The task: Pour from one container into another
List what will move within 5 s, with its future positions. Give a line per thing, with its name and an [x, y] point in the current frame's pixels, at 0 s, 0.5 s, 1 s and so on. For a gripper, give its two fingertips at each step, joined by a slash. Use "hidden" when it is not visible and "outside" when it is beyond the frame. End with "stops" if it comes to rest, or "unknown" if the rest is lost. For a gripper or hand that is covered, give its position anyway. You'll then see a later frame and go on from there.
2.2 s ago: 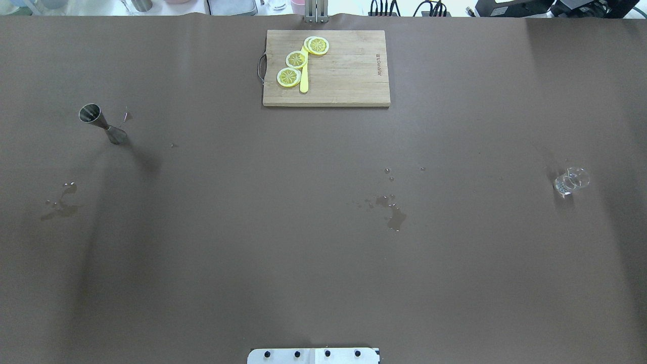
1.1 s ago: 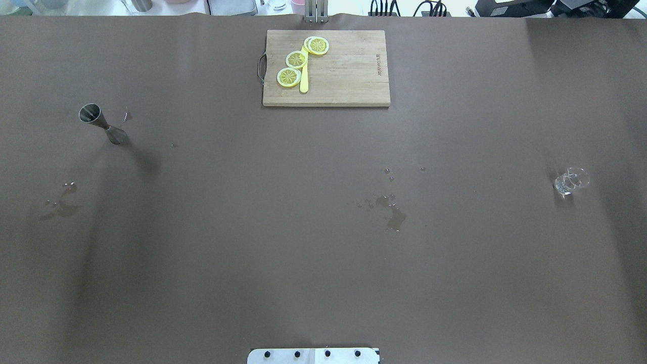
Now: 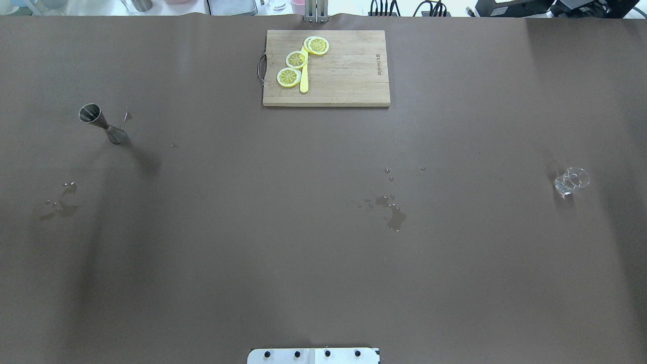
robot's left gripper: outside outside outside outside outside outside outside outside outside/[42, 75] [26, 96]/[72, 86] [43, 111]/[86, 98]

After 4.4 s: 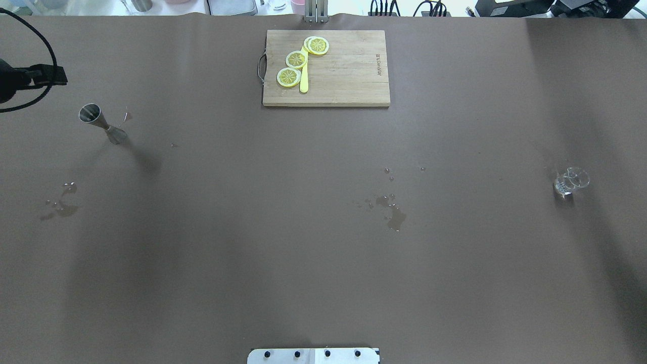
robot's left gripper: [22, 92]/[69, 83] [40, 109]/[84, 96] [54, 117]/[94, 104] [67, 124]/[104, 110] [77, 124]/[113, 111] [85, 126]/[119, 113] [91, 130]/[122, 119] [91, 131]/[121, 120] [91, 133]/[121, 122] [91, 134]/[120, 123] [86, 131]/[116, 120]
robot's right gripper: outside outside [636, 195]/outside [608, 195]/[632, 177] [598, 199]/[619, 177] [594, 197]/[615, 173] [581, 202]/[605, 179] [579, 201]/[603, 179] [578, 196]/[604, 174] stops

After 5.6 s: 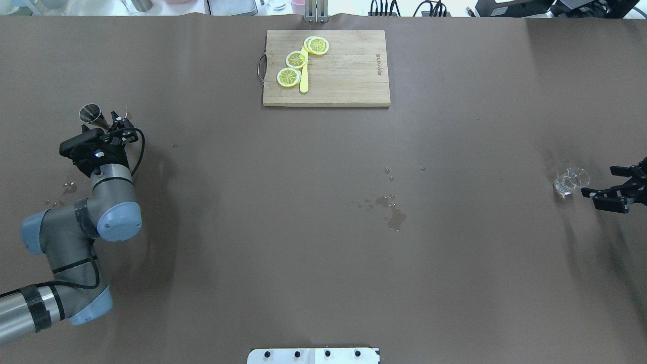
steel jigger: [103, 122] [103, 122] [100, 120] [96, 118] [98, 123] [101, 130] [107, 136] [121, 136] [159, 136] [210, 123] [239, 114]
small clear glass cup: [571, 182] [571, 182] [571, 182] [571, 182] [571, 182] [571, 182] [571, 182] [571, 182] [571, 182] [550, 142] [530, 128]
robot's left gripper: [89, 126]/[116, 115] [95, 122]/[113, 115] [98, 120]/[109, 115] [99, 117]/[106, 113] [87, 113]/[95, 109] [92, 122]/[101, 119] [113, 134]/[121, 132] [126, 133]/[136, 132] [169, 136]/[178, 139] [210, 127]/[219, 132] [250, 111]/[256, 118]
robot's right gripper: [580, 190]/[607, 170] [568, 193]/[593, 173] [571, 200]/[594, 179] [562, 193]/[585, 172] [555, 192]/[578, 170] [556, 194]/[579, 172] [553, 192]/[575, 171] [553, 187]/[565, 175] [551, 186]/[562, 174] [531, 156]/[540, 144] [505, 141]/[514, 127]

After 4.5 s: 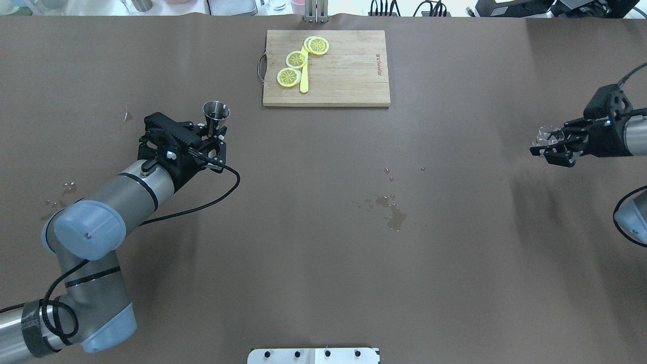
steel jigger: [214, 122] [241, 113] [275, 110] [308, 115] [328, 122] [340, 129] [351, 137] [358, 141] [362, 144] stops
small clear glass cup: [548, 139] [528, 128] [487, 120] [455, 111] [443, 111] [428, 119] [407, 129] [398, 133] [398, 135] stops
robot's left gripper: [214, 125]/[222, 130] [253, 110]/[259, 117] [279, 107]/[284, 115] [311, 117]/[314, 126] [333, 124]/[335, 132] [349, 135]/[351, 144] [356, 142]/[358, 150] [362, 145]/[364, 153] [366, 148]/[368, 156] stops
robot's right gripper: [530, 153]/[539, 140] [502, 141]/[511, 127] [467, 139]/[475, 123] [445, 128]/[452, 111] [436, 131]/[442, 114] [420, 139]/[426, 121] [401, 154]/[407, 135] [396, 156]/[401, 136] [397, 157]/[401, 137] [403, 160]/[406, 141] [403, 162]/[406, 142]

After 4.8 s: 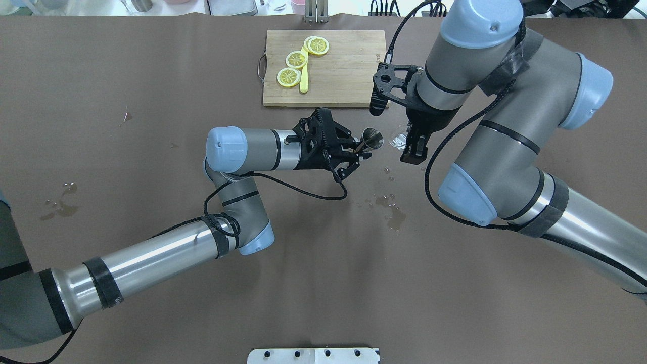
steel jigger: [364, 145] [364, 146] [364, 146] [364, 147] [364, 148] [364, 150] [365, 151] [366, 151] [367, 148] [349, 143] [322, 138]
small clear glass cup: [401, 139] [397, 138] [392, 138] hidden hidden hidden [390, 135] [395, 126] [424, 112] [452, 109] [478, 111]
robot's left gripper: [368, 148]/[370, 156] [368, 148]/[370, 156] [368, 149]/[370, 157] [369, 151]/[371, 159] [370, 151]/[372, 160] [370, 152]/[372, 161] [370, 153]/[372, 162] [370, 154]/[372, 162] [371, 152]/[373, 160] [361, 144]/[363, 153] [320, 136]/[323, 145]
robot's right gripper: [404, 162]/[407, 142] [402, 161]/[404, 141] [395, 157]/[398, 138] [392, 156]/[396, 137] [392, 156]/[395, 138] [394, 157]/[397, 138] [396, 153]/[399, 134] [396, 150]/[398, 130] [421, 136]/[426, 117] [450, 126]/[458, 108] [476, 131]/[485, 114]

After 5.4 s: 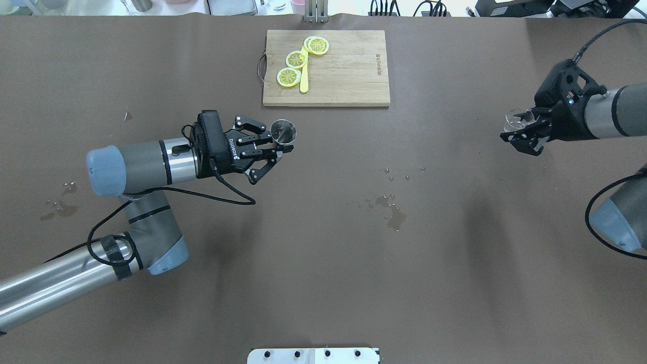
steel jigger: [282, 140] [242, 143] [192, 141] [147, 119] [130, 111] [121, 113] [114, 116] [105, 119] [90, 116] [75, 113] [66, 111]
small clear glass cup: [518, 123] [535, 129] [553, 135] [558, 136] [547, 137] [541, 139] [535, 140] [530, 142] stops
robot's left gripper: [293, 138]/[296, 147] [243, 142]/[248, 150] [192, 133]/[198, 141] [149, 108]/[159, 113] [135, 105]/[145, 109] [130, 110]/[140, 111] [120, 113]/[130, 112] [107, 117]/[116, 116] [96, 119]/[105, 117] [79, 114]/[88, 111] [64, 109]/[73, 106]
robot's right gripper: [500, 137]/[511, 121] [523, 142]/[535, 128] [536, 145]/[549, 133] [536, 139]/[549, 129] [527, 141]/[540, 131] [521, 147]/[534, 137] [516, 147]/[529, 137] [510, 152]/[531, 135] [510, 152]/[533, 132] [523, 145]/[545, 126] [561, 141]/[582, 123]

